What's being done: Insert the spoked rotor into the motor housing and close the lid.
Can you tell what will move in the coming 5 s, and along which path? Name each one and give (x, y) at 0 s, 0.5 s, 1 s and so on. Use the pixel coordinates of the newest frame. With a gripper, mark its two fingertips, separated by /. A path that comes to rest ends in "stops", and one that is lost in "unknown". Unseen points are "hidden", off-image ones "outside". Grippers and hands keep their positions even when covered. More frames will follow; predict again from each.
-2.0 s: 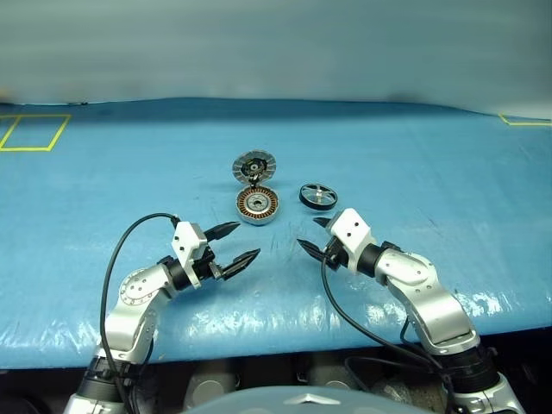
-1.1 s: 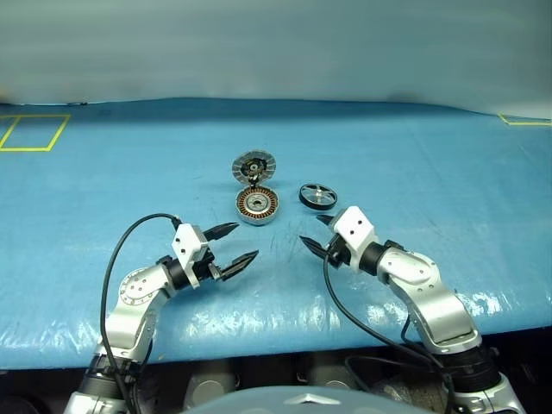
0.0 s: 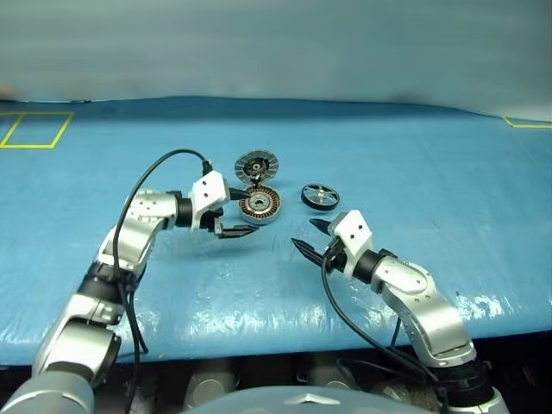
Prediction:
motor housing with copper windings: (259, 205) (259, 205) (258, 205) (259, 205) (258, 205) (263, 217) (269, 232) (276, 246) stops
round ribbed motor lid: (256, 166) (256, 166) (254, 166) (256, 166) (255, 166) (261, 177) (269, 192) (278, 205) stops
left gripper: (252, 195)/(259, 229) (268, 194)/(263, 224) (267, 198)/(258, 224) (262, 202)/(256, 231) (262, 206)/(257, 232) (265, 220)/(258, 243) (269, 235)/(264, 256) (274, 250)/(269, 269) (280, 244)/(268, 283) (273, 220)/(284, 257) (275, 233)/(287, 270)
right gripper: (291, 238)/(309, 220) (292, 244)/(312, 229) (301, 245)/(323, 231) (300, 239)/(323, 225) (302, 240)/(324, 228) (303, 242)/(324, 230) (303, 245)/(324, 231) (303, 246)/(324, 232) (300, 249)/(321, 235) (311, 237)/(334, 226) (320, 246)/(343, 237)

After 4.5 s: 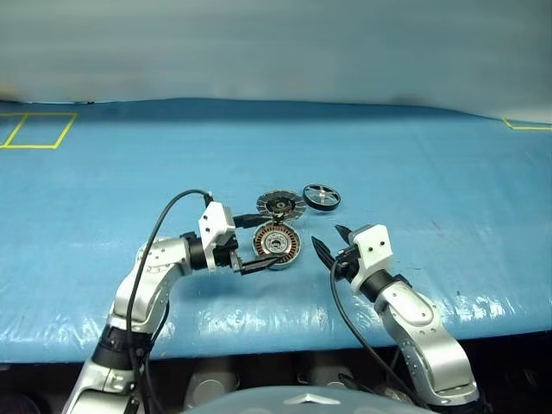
small metal ring washer: hidden hidden (343, 253) (343, 253) (337, 255) (313, 251) (285, 245) (273, 243) stops
left gripper: (273, 218)/(285, 255) (275, 234)/(287, 271) (278, 250)/(289, 287) (277, 234)/(290, 273) (268, 235)/(281, 271) (260, 237)/(275, 272) (254, 238)/(269, 272) (250, 240)/(267, 273) (243, 249)/(259, 280) (243, 249)/(259, 280) (244, 240)/(261, 272)
right gripper: (311, 236)/(335, 225) (320, 247)/(344, 238) (329, 258)/(353, 250) (328, 255)/(352, 247) (331, 255)/(341, 251) (309, 251)/(318, 245) (283, 246)/(291, 238) (268, 244)/(275, 237) (267, 245)/(275, 237) (264, 247)/(283, 234) (272, 233)/(270, 225)

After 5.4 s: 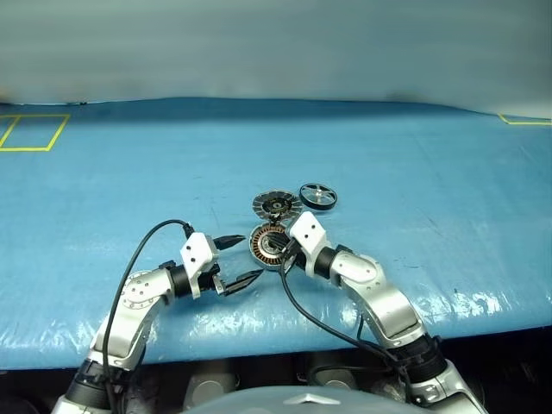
left gripper: (247, 237)/(264, 269) (247, 240)/(264, 272) (250, 240)/(267, 273) (249, 239)/(267, 272) (249, 242)/(265, 273) (249, 238)/(267, 270) (250, 234)/(268, 266) (256, 230)/(273, 265) (257, 232)/(275, 265) stops
right gripper: (267, 240)/(269, 233) (268, 242)/(270, 235) (271, 245)/(273, 238) (274, 247)/(276, 241) (271, 246)/(273, 240) (288, 241)/(290, 236) (305, 236)/(308, 233) (314, 192)/(319, 186) (314, 198)/(322, 187) (313, 202)/(321, 190) (313, 204)/(319, 195)

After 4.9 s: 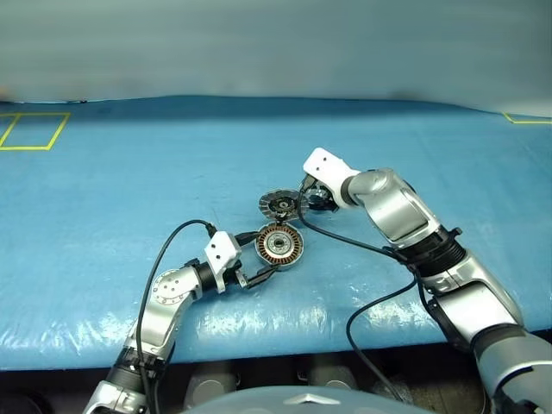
spoked rotor with black rim: (319, 198) (317, 207) (316, 207) (316, 206) (316, 206) (316, 206) (317, 208) (321, 210) (326, 212) (334, 225) (325, 239)
left gripper: (260, 233)/(279, 266) (254, 236)/(272, 267) (248, 237)/(266, 266) (244, 238)/(262, 266) (247, 239)/(265, 267) (247, 240)/(265, 268) (247, 240)/(266, 269) (249, 238)/(267, 267) stops
right gripper: (314, 202)/(320, 192) (311, 213)/(317, 204) (314, 217)/(322, 202) (316, 218)/(327, 198) (316, 213)/(324, 192) (313, 216)/(316, 198) (312, 217)/(313, 205) (318, 217)/(320, 207) (324, 218)/(326, 210) (334, 230)/(338, 223) (326, 244)/(331, 236)

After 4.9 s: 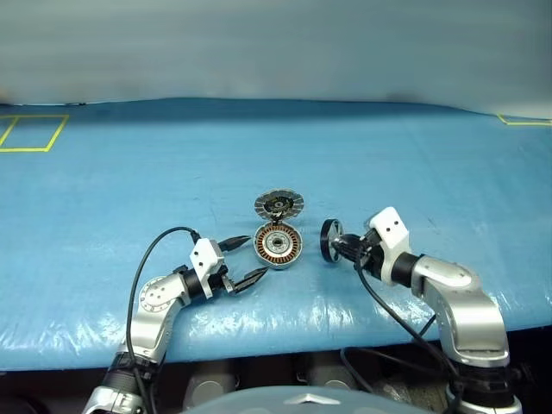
spoked rotor with black rim: (332, 241) (298, 234) (287, 232) (292, 232) (284, 237) (277, 236) (276, 236) (275, 236) (275, 233) (276, 233) (278, 236)
right gripper: (332, 245)/(337, 238) (301, 241)/(305, 229) (291, 239)/(295, 226) (296, 238)/(299, 225) (292, 245)/(297, 227) (287, 244)/(295, 224) (279, 245)/(288, 225) (274, 246)/(282, 226) (275, 243)/(284, 224) stops

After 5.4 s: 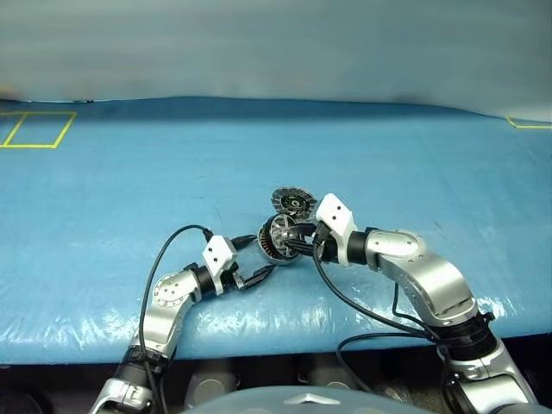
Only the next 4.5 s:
left gripper: (257, 236)/(276, 265) (243, 244)/(261, 273) (248, 242)/(267, 271) (250, 239)/(268, 271) (249, 233)/(267, 267) (248, 234)/(267, 267) (248, 234)/(267, 267) (248, 237)/(267, 268) (248, 239)/(267, 270) (247, 242)/(266, 272)

